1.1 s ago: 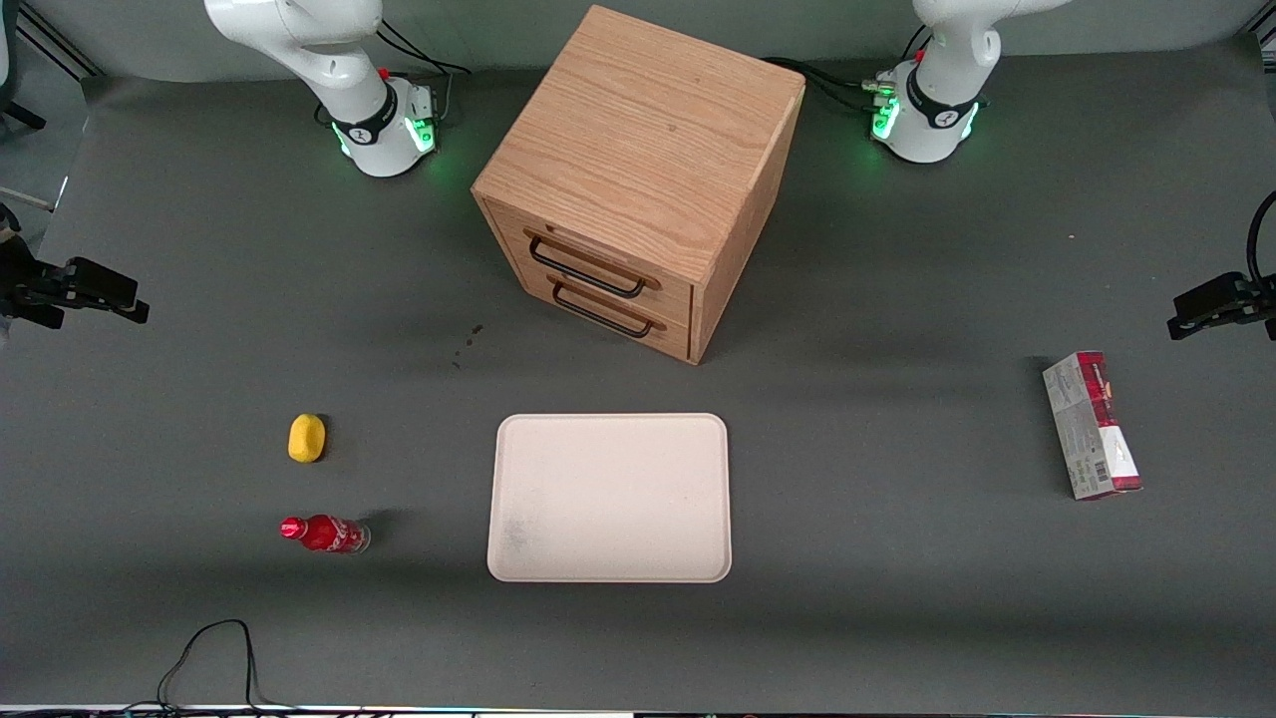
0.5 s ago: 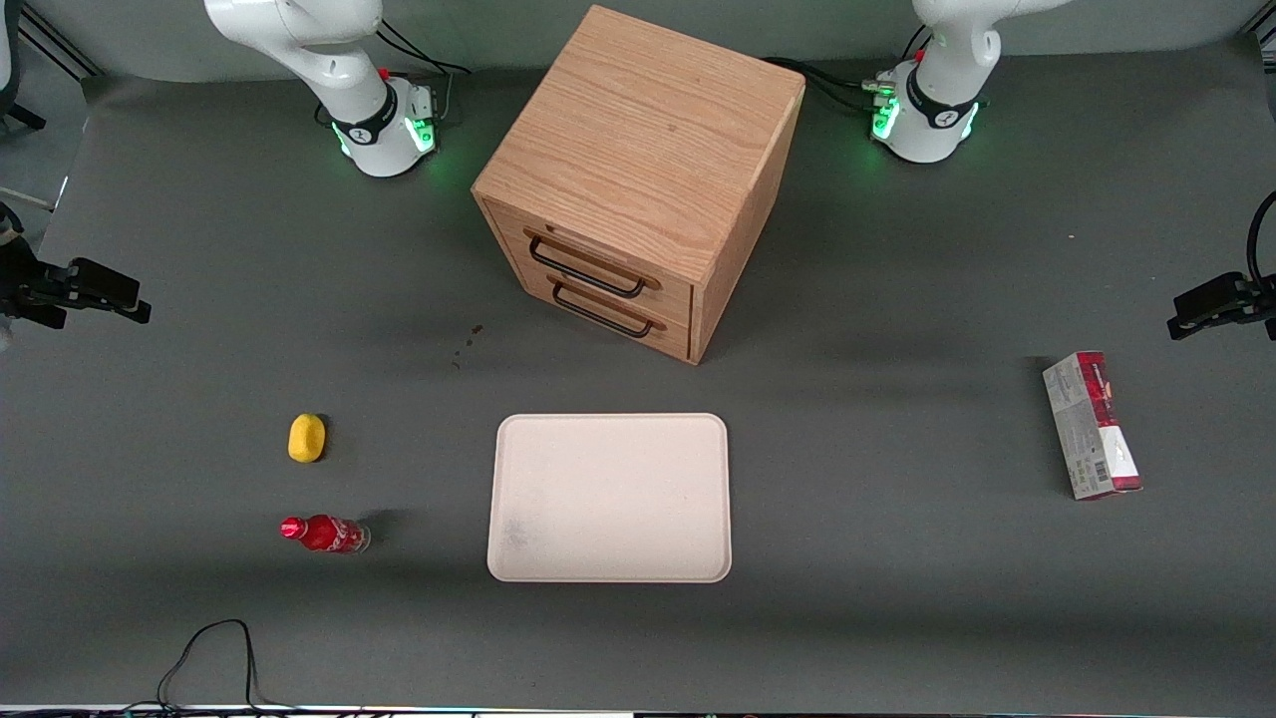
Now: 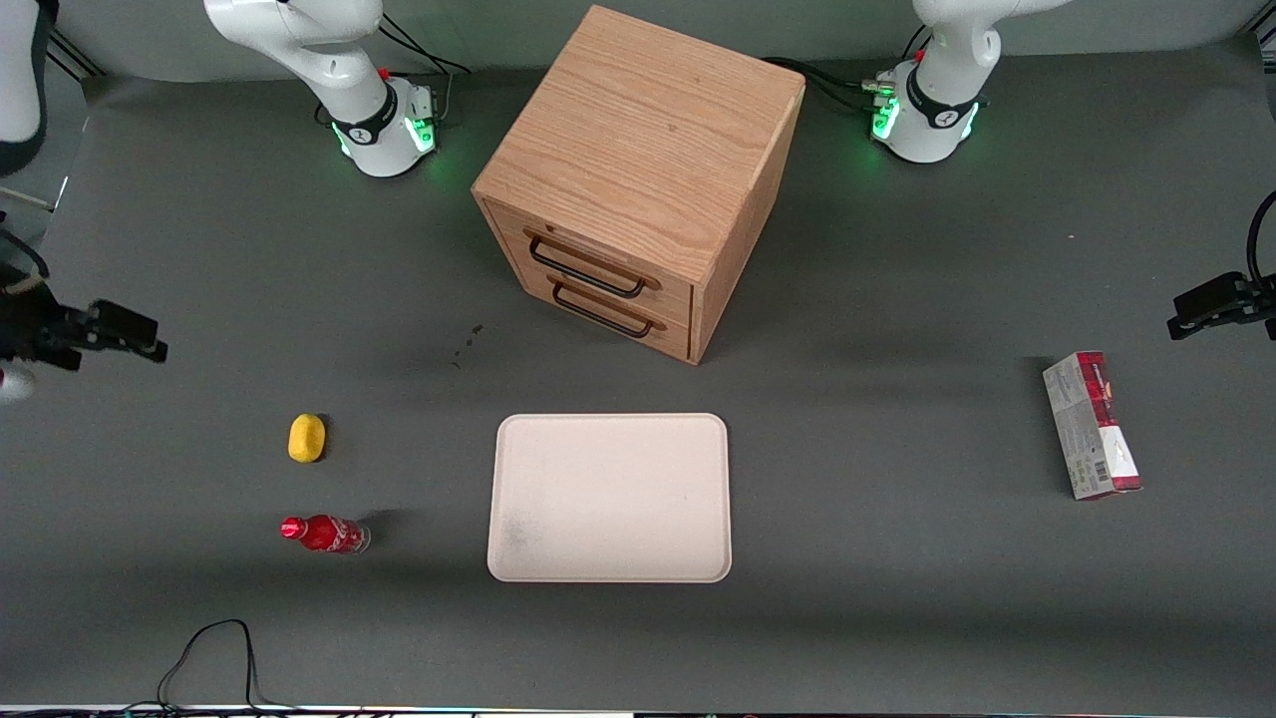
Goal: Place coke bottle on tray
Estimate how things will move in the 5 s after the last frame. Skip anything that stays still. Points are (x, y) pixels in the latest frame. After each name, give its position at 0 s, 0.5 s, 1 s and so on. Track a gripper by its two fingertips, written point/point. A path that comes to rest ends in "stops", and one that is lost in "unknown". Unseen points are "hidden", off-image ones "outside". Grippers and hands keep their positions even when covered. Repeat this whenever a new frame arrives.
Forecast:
red coke bottle: (329, 534) (329, 534) (329, 534) (329, 534) (329, 534) (330, 534) (331, 534) (309, 514) (263, 472) (212, 428) (329, 438)
gripper: (85, 367)/(164, 359) (136, 470)/(215, 457) (180, 497)/(252, 489) (245, 539)/(310, 534) (274, 536)/(334, 532) (274, 532)/(334, 528) (293, 532)/(319, 530) (291, 529)/(311, 528) (211, 468)/(236, 467) (150, 415)/(177, 412) (290, 425)/(318, 420)

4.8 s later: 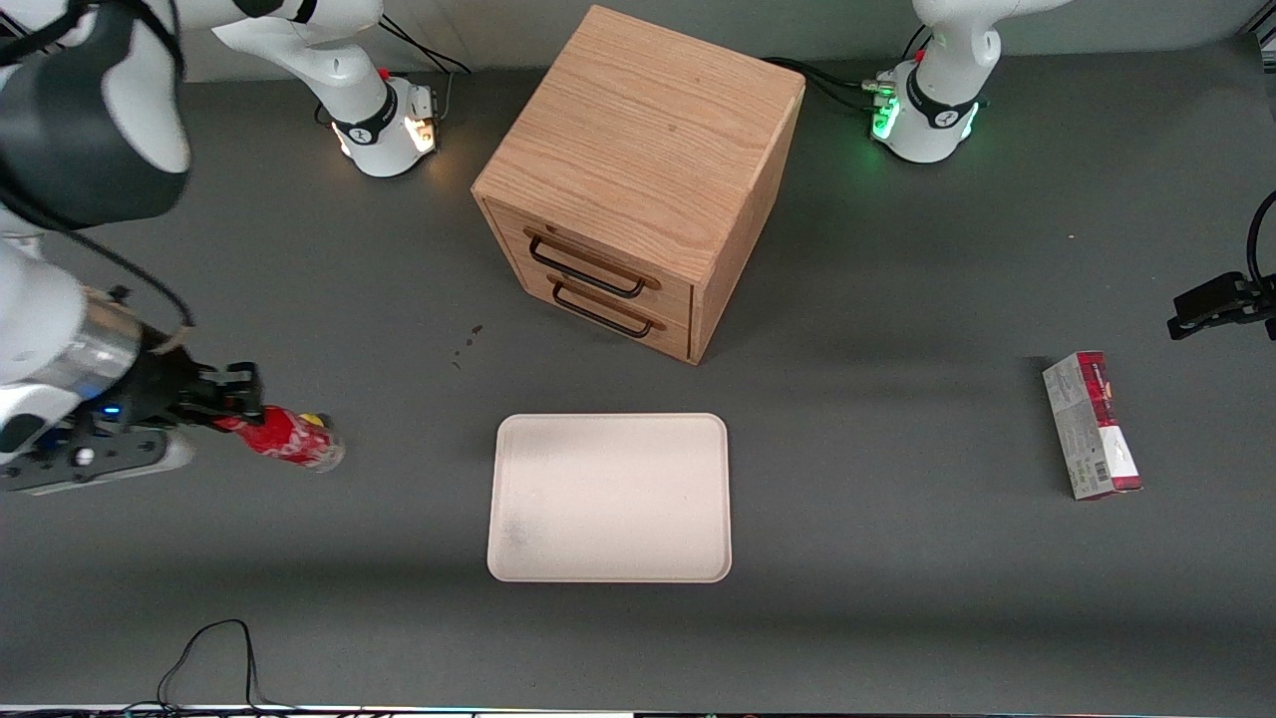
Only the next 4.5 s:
red coke bottle: (285, 437) (432, 441) (485, 485) (504, 512) (516, 524) stops
gripper: (237, 424)/(265, 418) (398, 420)/(425, 414) (453, 474)/(478, 467) (478, 508)/(499, 502) (489, 518)/(510, 513) (467, 519)/(517, 509) (395, 444)/(467, 437) (269, 379)/(347, 382) (133, 335)/(209, 339) (73, 307)/(150, 312)

